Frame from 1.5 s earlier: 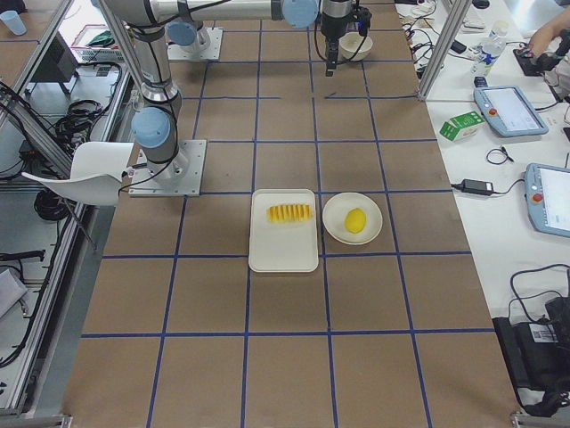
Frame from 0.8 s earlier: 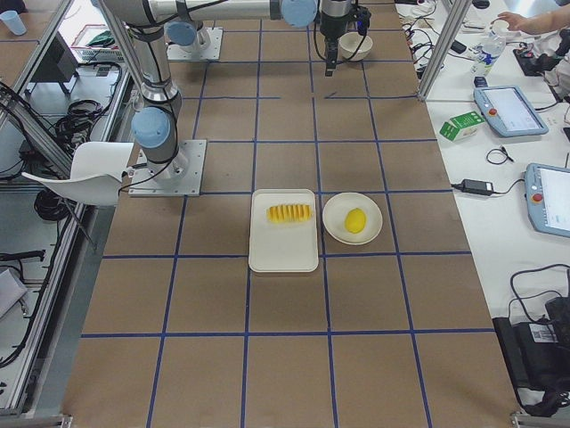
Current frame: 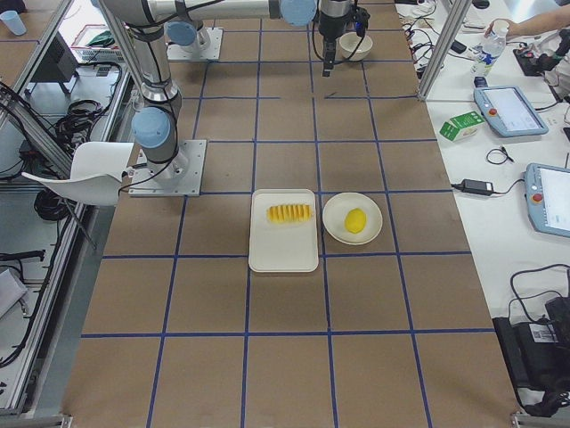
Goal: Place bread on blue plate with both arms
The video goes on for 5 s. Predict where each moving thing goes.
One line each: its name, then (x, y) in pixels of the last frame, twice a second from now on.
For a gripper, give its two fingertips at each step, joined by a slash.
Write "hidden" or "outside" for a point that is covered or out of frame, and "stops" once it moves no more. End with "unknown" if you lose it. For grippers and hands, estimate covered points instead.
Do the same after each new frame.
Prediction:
robot's right gripper: (326, 57)/(326, 75) (326, 56)/(326, 75) (326, 57)/(326, 75) (325, 59)/(325, 78) (326, 86)/(323, 106) (324, 124)/(322, 147) (313, 154)/(310, 176) (308, 175)/(305, 198) (295, 188)/(292, 211) (293, 195)/(292, 218) (288, 198)/(289, 219)

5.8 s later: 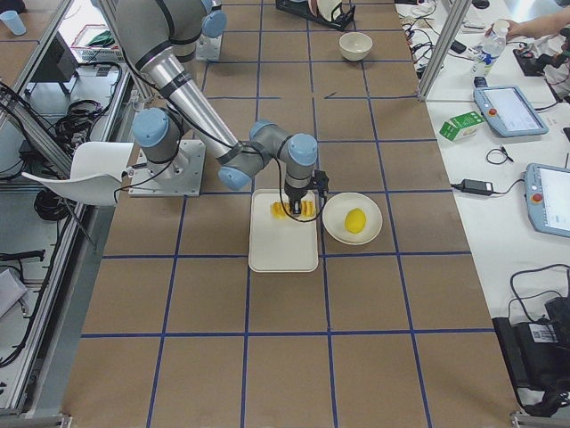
ridged yellow bread: (292, 210) (299, 203) (307, 196) (315, 178) (323, 160) (325, 137) (322, 116) (317, 104) (312, 91) (308, 86) (307, 93)
robot's left gripper: outside outside outside outside (316, 48)/(316, 48) (317, 72)/(317, 72) (320, 59)/(317, 65) (311, 24)/(307, 34) outside/(294, 5) outside outside
robot's right gripper: (293, 209)/(293, 213) (299, 204)/(299, 208) (308, 196)/(308, 199) (321, 173)/(322, 176) (326, 157)/(327, 160) (327, 136)/(327, 139) (321, 112)/(321, 115) (316, 97)/(316, 100) (312, 85)/(312, 87) (308, 83)/(308, 87) (315, 72)/(313, 86)

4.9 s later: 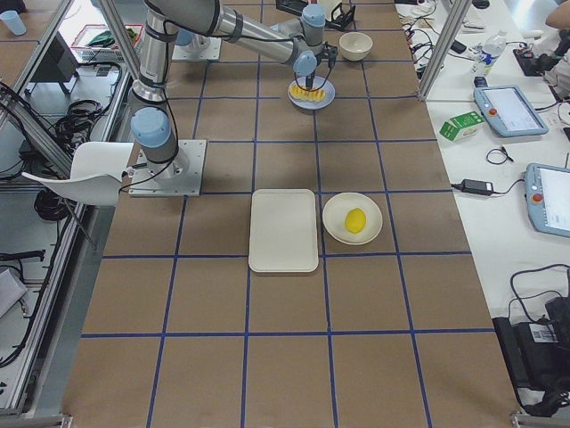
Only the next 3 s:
robot's right gripper: (312, 77)/(310, 88) (326, 60)/(325, 76) (329, 48)/(329, 66) stops

